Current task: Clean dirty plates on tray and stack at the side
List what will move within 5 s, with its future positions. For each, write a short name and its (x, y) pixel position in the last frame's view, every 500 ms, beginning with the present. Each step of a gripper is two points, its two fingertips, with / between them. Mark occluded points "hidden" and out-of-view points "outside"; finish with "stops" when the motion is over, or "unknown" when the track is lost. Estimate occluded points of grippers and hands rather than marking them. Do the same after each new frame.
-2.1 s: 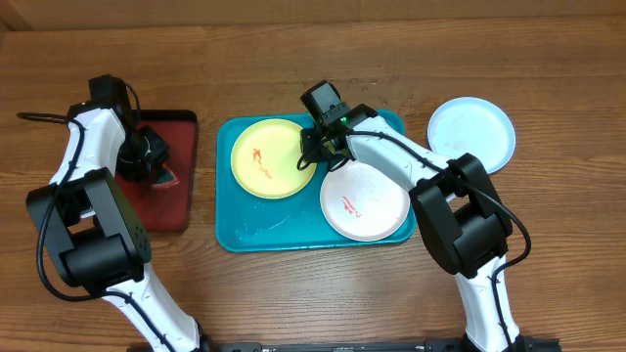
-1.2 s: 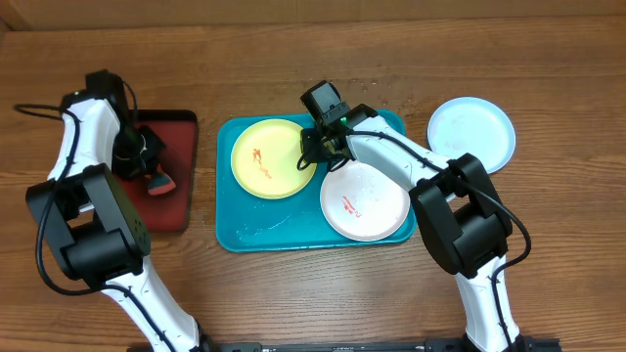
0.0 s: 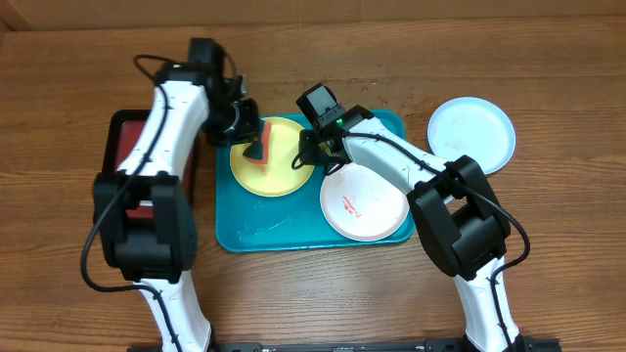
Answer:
yellow plate: (272, 156) (273, 158) (273, 159) (272, 159) (272, 159) (272, 159) (272, 159) (271, 158) (271, 161) (269, 163) (275, 137)
red and green sponge: (258, 144) (263, 155) (264, 164) (263, 171) (262, 172) (260, 155) (262, 170) (249, 153) (260, 169) (205, 159) (166, 156)
robot's left gripper: (258, 137)/(258, 137) (273, 148)/(273, 148) (238, 156)/(238, 156) (271, 147)/(271, 147) (248, 169)/(248, 169) (266, 144)/(266, 144) (268, 166)/(269, 166) (256, 141)/(256, 141) (258, 166)/(259, 166) (192, 148)/(192, 148) (130, 149)/(130, 149)
robot's right gripper: (316, 157)/(316, 157) (317, 159)/(317, 159) (317, 159)/(317, 159) (316, 157)/(316, 157) (316, 157)/(316, 157) (316, 157)/(316, 157) (316, 157)/(316, 157) (315, 157)/(315, 157) (314, 158)/(315, 158) (314, 162)/(314, 162) (310, 127)/(310, 127)

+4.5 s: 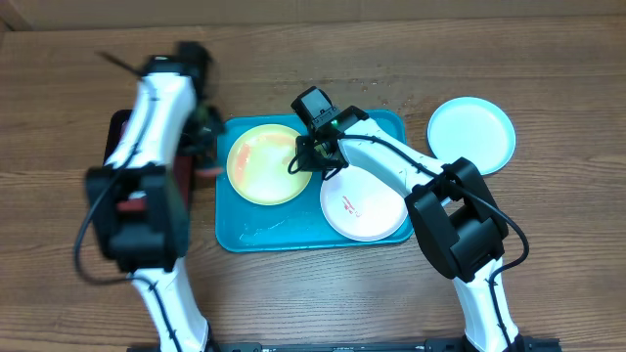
yellow plate: (269, 164) (275, 139) (278, 119) (292, 111) (368, 97) (427, 104) (468, 125) (472, 136) stops
white plate: (365, 198) (365, 198) (365, 198) (365, 198) (365, 198) (365, 198) (365, 198) (365, 198) (365, 198) (365, 198) (351, 190)
red and green sponge: (207, 159) (169, 157) (141, 154) stops
robot's left gripper: (198, 150)/(199, 150) (130, 148)/(130, 148) (134, 150)/(134, 150) (134, 150)/(134, 150) stops
robot's right gripper: (314, 162)/(314, 162) (310, 130)/(311, 130) (290, 100)/(290, 100) (294, 94)/(294, 94) (354, 99)/(354, 99) (496, 128)/(496, 128) (501, 138)/(507, 142) (453, 124)/(466, 129) (370, 166)/(391, 155) (380, 166)/(397, 155) (385, 173)/(390, 170)

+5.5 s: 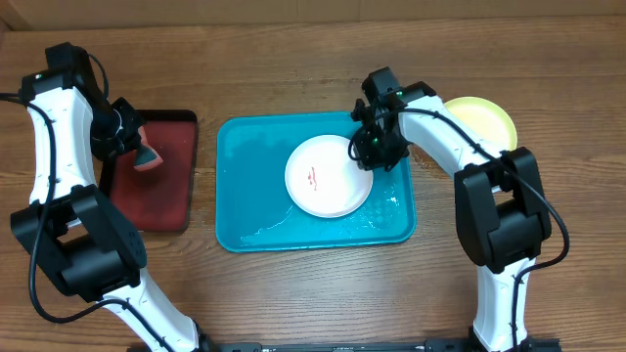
white plate: (329, 176) (329, 176) (322, 177) (319, 176) (312, 173) (303, 169) (289, 179) (287, 173) (289, 168) (291, 162) (293, 156)
red and green sponge: (145, 150) (146, 145) (154, 166) (153, 169) (152, 161) (151, 147) (175, 130) (260, 134) (261, 149) (261, 164) (276, 153)
robot's left gripper: (138, 145)/(138, 145) (139, 140)/(139, 140) (149, 162)/(149, 162) (150, 168)/(150, 167) (140, 154)/(140, 154) (145, 141)/(146, 141) (175, 126)/(175, 126) (261, 128)/(261, 128) (291, 158)/(292, 158) (259, 156)/(259, 156) (284, 141)/(284, 141)
robot's right gripper: (361, 168)/(371, 166) (362, 168)/(370, 167) (358, 166)/(361, 166) (355, 166)/(357, 166) (352, 163)/(352, 163) (342, 161)/(342, 161) (329, 167)/(329, 167) (328, 166)/(328, 166) (329, 161)/(329, 161) (333, 159)/(333, 159) (335, 157)/(335, 157)

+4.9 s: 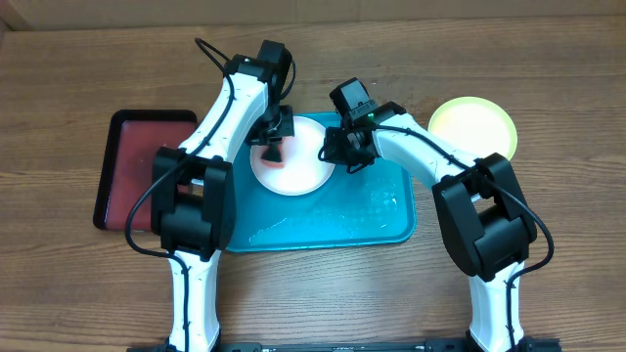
white plate: (292, 155) (293, 158) (293, 158) (292, 160) (289, 159) (289, 158) (282, 146) (286, 140) (298, 135) (301, 126) (294, 136)
red and green sponge: (273, 151) (288, 161) (287, 154) (297, 161) (269, 157) (257, 137) (180, 142) (153, 159) (153, 168) stops
robot's left gripper: (274, 142)/(274, 142) (299, 154)/(299, 154) (267, 143)/(267, 143) (306, 155)/(306, 155) (255, 150)/(255, 150) (273, 134)/(273, 134) (157, 133)/(157, 133) (145, 156)/(145, 156) (140, 165)/(152, 157) (112, 142)/(149, 115) (111, 143)/(151, 114)
robot's right gripper: (335, 157)/(335, 157) (336, 158)/(336, 158) (336, 158)/(336, 158) (335, 159)/(335, 159) (332, 160)/(332, 160) (332, 158)/(332, 158) (325, 136)/(325, 136) (324, 125)/(324, 125) (334, 116)/(334, 116) (321, 99)/(322, 99) (309, 109)/(309, 109)

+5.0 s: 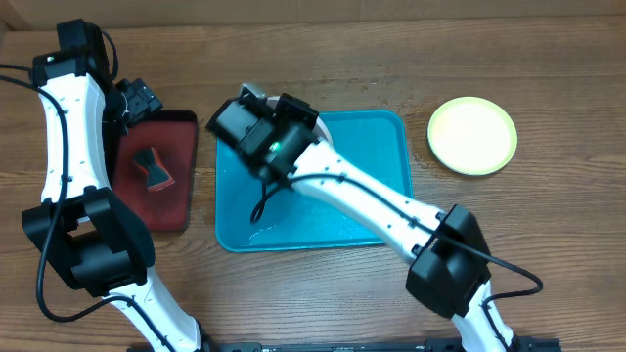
white plate: (294, 136) (398, 96) (469, 110) (473, 125) (472, 135) stops
robot's right gripper: (309, 109)/(309, 109) (443, 99)/(443, 99) (513, 128)/(513, 129) (512, 136)/(520, 140) (503, 135)/(536, 150) (444, 147)/(499, 161) (414, 150)/(464, 164) (414, 124)/(465, 134) (427, 169)/(477, 166) (435, 198)/(480, 192) (439, 202)/(484, 194)

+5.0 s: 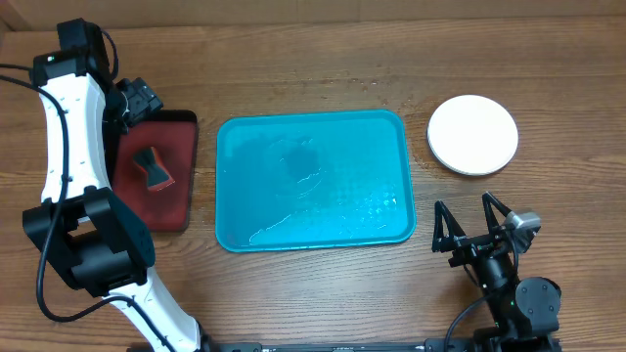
robot's left gripper: (112, 142)/(152, 113) (112, 142)/(152, 113) (112, 142)/(152, 113) (112, 142)/(152, 113) (114, 150)/(154, 121) (95, 136)/(140, 103) (151, 151)/(206, 144) (157, 190)/(210, 185) (159, 202)/(212, 197) (165, 207)/(219, 206) (161, 210)/(214, 204)

